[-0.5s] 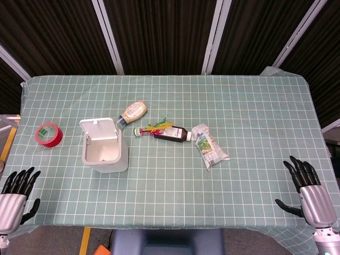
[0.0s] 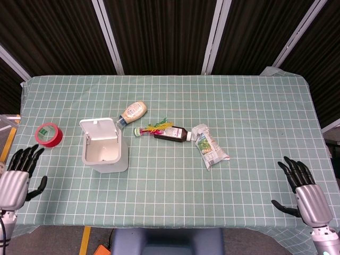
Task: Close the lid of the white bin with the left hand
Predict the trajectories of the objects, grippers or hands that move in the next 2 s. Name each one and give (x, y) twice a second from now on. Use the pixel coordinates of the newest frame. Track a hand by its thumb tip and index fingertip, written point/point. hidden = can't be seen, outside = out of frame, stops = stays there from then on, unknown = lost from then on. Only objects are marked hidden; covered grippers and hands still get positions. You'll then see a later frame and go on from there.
white bin lid: (99, 129) (99, 129) (100, 130) (101, 135) (102, 146)
left robot hand: (46, 177)/(44, 149) (73, 138)/(76, 114) (93, 138)/(100, 117) (91, 149)/(101, 135) (86, 166)/(97, 153)
right robot hand: (272, 201)/(278, 163) (268, 202)/(271, 164) stops

